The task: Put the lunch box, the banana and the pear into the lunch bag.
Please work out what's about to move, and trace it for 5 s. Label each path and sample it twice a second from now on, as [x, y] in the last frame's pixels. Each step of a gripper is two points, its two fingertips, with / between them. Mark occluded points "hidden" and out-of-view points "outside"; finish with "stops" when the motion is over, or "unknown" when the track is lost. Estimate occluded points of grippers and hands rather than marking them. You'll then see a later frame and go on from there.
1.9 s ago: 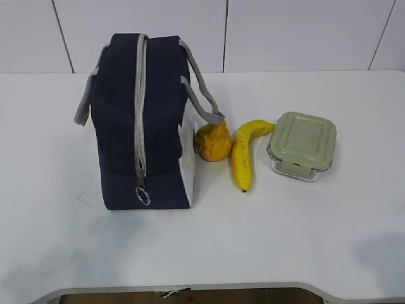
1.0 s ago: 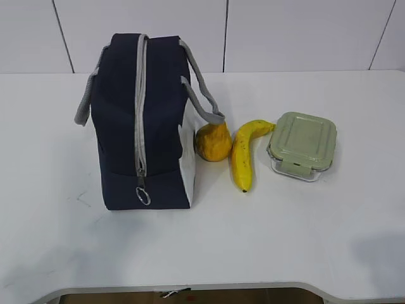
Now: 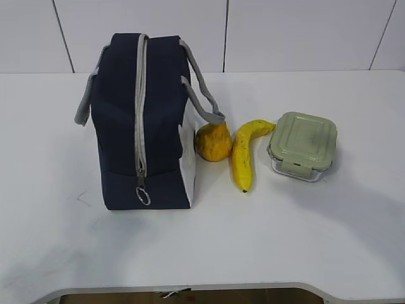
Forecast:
robot's right gripper: outside [358, 114]/[385, 126] [334, 112]/[350, 129] [338, 120]/[354, 140] [321, 133]/[337, 154] [321, 124]/[336, 142] [337, 127]/[354, 144] [331, 127]/[347, 146] [323, 134]/[338, 152] [317, 132]/[330, 152] [311, 138]/[325, 157]

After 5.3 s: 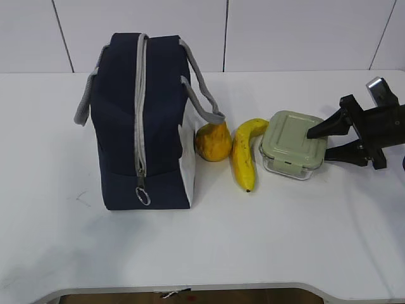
lunch box with green lid: [294, 145] [294, 145] [292, 146] [288, 146] [283, 124] [247, 92] [211, 59] [179, 30] [174, 31] [185, 52] [188, 78]
robot's left gripper: outside outside outside outside outside outside outside [68, 59]/[85, 46] [110, 83]/[122, 76] [116, 79]/[117, 79] [122, 64]/[123, 63]
robot's right gripper: [309, 137]/[322, 156] [310, 138]/[321, 155] [310, 139]/[320, 153] [304, 138]/[312, 152] [307, 112]/[314, 126] [302, 57]/[310, 73] [232, 11]/[241, 30] [197, 7]/[209, 26] [195, 6]/[206, 26] [198, 15]/[210, 33] [215, 66]/[229, 74]

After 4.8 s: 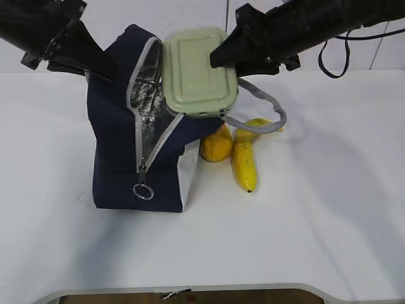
navy lunch bag: [145, 122] [143, 118] [142, 118] [142, 119] [140, 119] [132, 121] [126, 125] stops
lunch box with green lid: [199, 73] [176, 83] [165, 110] [158, 122] [150, 131] [138, 137] hidden hidden hidden hidden hidden
robot's left gripper: [116, 77]/[116, 76] [131, 61]/[131, 61] [136, 63]/[136, 63] [135, 63]/[136, 63] [135, 64]/[135, 64] [111, 74]/[112, 74] [98, 88]/[99, 88] [95, 91]/[96, 91] stops
robot's right gripper: [213, 62]/[227, 71] [185, 71]/[201, 79] [162, 107]/[176, 116] [159, 115]/[175, 126] [157, 115]/[175, 129] [156, 81]/[178, 89] [202, 54]/[225, 55] [246, 93]/[271, 89] [234, 139]/[258, 137] [232, 156]/[256, 155] [231, 167]/[255, 166]

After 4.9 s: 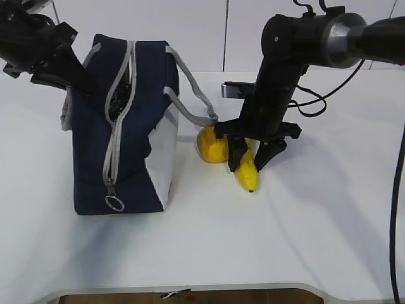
navy lunch bag: [124, 126] [124, 126] [124, 126] [125, 126] [131, 121] [131, 119] [129, 118] [131, 117] [126, 118] [106, 127] [103, 130]
lunch box with green lid: hidden hidden hidden hidden [135, 139] hidden hidden hidden [143, 137] hidden hidden
yellow banana: [247, 151] [248, 152] [249, 140] [241, 70] [172, 39] [154, 64] [150, 97] hidden hidden [109, 102] [105, 101]
robot's left gripper: [95, 92]/[95, 92] [95, 93]/[95, 93] [95, 94]/[95, 93] [97, 93]/[97, 92] [113, 80]/[113, 80] [126, 58]/[127, 58] [128, 54]/[128, 53] [128, 54]/[128, 54] [113, 58]/[114, 57] [71, 92]/[72, 91] [61, 97]/[62, 97]
robot's right gripper: [232, 167]/[255, 166] [234, 171]/[253, 170] [237, 162]/[252, 161] [242, 81]/[258, 80] [149, 35]/[163, 44] [157, 103]/[169, 108] [129, 113]/[142, 118] [119, 109]/[145, 117] [143, 80]/[165, 84] [203, 31]/[229, 28] [215, 85]/[238, 78]

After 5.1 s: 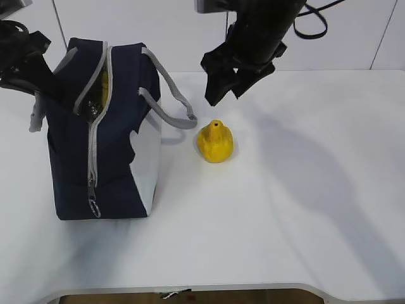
navy lunch bag: [103, 130] [103, 130] [103, 130] [103, 130] [103, 130] [105, 128] [106, 126] [111, 122] [117, 120] stops
yellow banana: [104, 101] [104, 101] [104, 101] [104, 101] [105, 102] [106, 103] [107, 105] [115, 113] [124, 125] [125, 129] [123, 129]
yellow pear: [215, 142] [215, 142] [214, 142] [214, 141] [209, 133] [180, 89] [151, 44] [133, 49] [140, 96] [139, 120] [135, 120]
robot's left gripper: [61, 97]/[62, 97] [60, 99]/[60, 98] [59, 99]/[60, 99] [58, 100]/[58, 100] [58, 100]/[58, 100] [57, 101]/[58, 100] [72, 91]/[73, 90] [93, 71]/[93, 71] [93, 66]/[94, 66] stops
robot's right gripper: [210, 101]/[232, 94] [203, 126]/[223, 117] [202, 134]/[222, 124] [202, 135]/[221, 125] [209, 132]/[220, 126] [219, 99]/[231, 92] [186, 16]/[201, 16] [125, 28]/[140, 35] [146, 76]/[159, 78] [137, 79]/[165, 83] [146, 31]/[175, 36]

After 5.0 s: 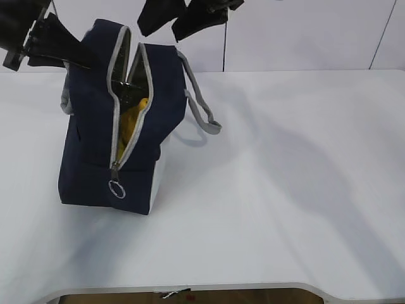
navy lunch bag: [116, 119] [145, 115] [173, 111] [201, 107] [219, 116] [236, 126] [241, 129] stops
yellow banana: [123, 129] [150, 125] [177, 121] [204, 117] hidden hidden hidden hidden hidden hidden hidden
yellow pear: [135, 120] [157, 116] [180, 112] [203, 108] [223, 113] [244, 118] [249, 119] stops
robot's left gripper: [94, 65]/[94, 65] [94, 65]/[94, 65] [97, 66]/[98, 66] [162, 66]/[163, 66] [181, 75]/[182, 74] [193, 74]/[204, 57] [176, 69]/[186, 53] [102, 74]/[119, 73] [91, 63]/[109, 63] stops
robot's right gripper: [146, 31]/[175, 36] [159, 66]/[187, 67] [178, 77]/[179, 77] [236, 46]/[237, 46] [247, 51]/[250, 51] [241, 51]/[263, 42] outside outside [336, 50]/[364, 36] [364, 145]/[390, 120] [355, 173]/[382, 145]

